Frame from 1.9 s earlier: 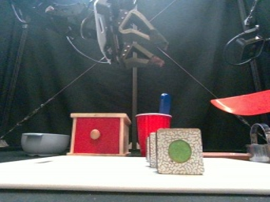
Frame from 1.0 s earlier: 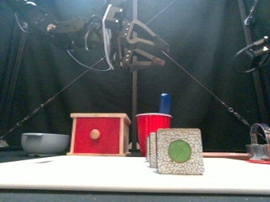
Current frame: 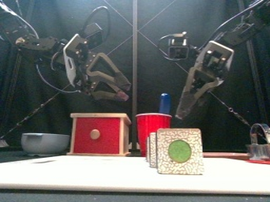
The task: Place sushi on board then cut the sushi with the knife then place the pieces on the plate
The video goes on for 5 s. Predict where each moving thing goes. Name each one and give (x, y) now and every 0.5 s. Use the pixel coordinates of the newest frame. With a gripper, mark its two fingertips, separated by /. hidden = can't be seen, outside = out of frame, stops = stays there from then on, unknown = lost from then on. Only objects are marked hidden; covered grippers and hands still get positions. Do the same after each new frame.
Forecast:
sushi piece with red centre: (156, 150) (156, 150) (162, 138) (169, 126) (173, 119) hidden hidden hidden hidden hidden hidden
sushi piece with green centre: (159, 150) (159, 150) (159, 150) (159, 150) (159, 150) (159, 150) (159, 150) (159, 150) (159, 150) (159, 150) (170, 138)
robot's left gripper: (120, 90)/(120, 76) (108, 98)/(106, 85) (105, 102)/(102, 90) (104, 104)/(101, 92) (104, 104)/(101, 92) (104, 105)/(101, 94) (102, 110)/(100, 99) (102, 110)/(100, 99) (103, 110)/(101, 100) (102, 111)/(100, 101) (99, 114)/(97, 104)
robot's right gripper: (187, 96)/(183, 108) (159, 116)/(159, 123) (156, 128)/(157, 134) (155, 135)/(156, 138) (178, 104)/(179, 111) (186, 127)/(190, 130) (189, 145)/(195, 147) (185, 115)/(191, 121) (180, 96)/(180, 111) (165, 113)/(164, 125) (161, 133)/(161, 139)

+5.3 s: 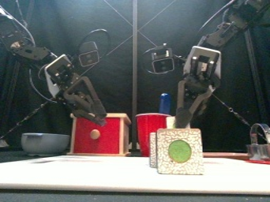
sushi piece with green centre: (178, 128) (201, 126) (211, 141) (211, 147) stops
sushi piece with red centre: (167, 150) (167, 150) (167, 150) (167, 150) (167, 150) (167, 150) (167, 150) (167, 150) (176, 140) (188, 128) (207, 125)
robot's left gripper: (99, 114)/(97, 104) (99, 115)/(96, 106) (100, 115)/(98, 106) (101, 115)/(99, 106) (100, 117)/(98, 108) (100, 117)/(98, 108) (100, 117)/(98, 108) (99, 119)/(98, 110) stops
robot's right gripper: (176, 117)/(176, 125) (198, 114)/(201, 120) (211, 130)/(215, 132) (209, 143)/(213, 144) (204, 129)/(211, 133) (188, 90)/(188, 105) (178, 81)/(174, 103) (175, 101)/(170, 121) (173, 124)/(169, 138) (179, 114)/(178, 124) (203, 114)/(206, 119)

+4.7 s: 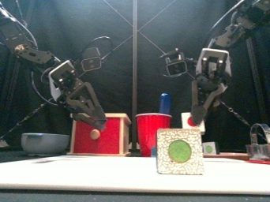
sushi piece with red centre: (193, 123) (217, 127) (228, 143) (229, 146) (231, 148) (232, 151) stops
sushi piece with green centre: (180, 151) (180, 151) (180, 151) (180, 151) (180, 151) (180, 151) (180, 151) (180, 151) (177, 148) (195, 124) (214, 130)
robot's right gripper: (192, 111)/(192, 119) (213, 118)/(217, 122) (226, 135)/(231, 136) (227, 141)/(235, 143) (206, 111)/(213, 118) (206, 82)/(201, 101) (192, 74)/(182, 101) (189, 102)/(177, 125) (179, 118)/(171, 131) (191, 106)/(189, 116) (211, 120)/(212, 123)

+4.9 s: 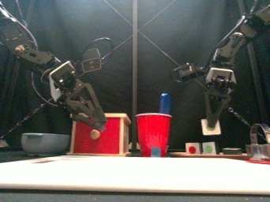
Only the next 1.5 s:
sushi piece with green centre: (211, 127) (226, 141) (227, 144) (227, 148)
robot's right gripper: (207, 116)/(207, 120) (222, 132)/(223, 132) (220, 135)/(222, 136) (211, 112)/(214, 117)

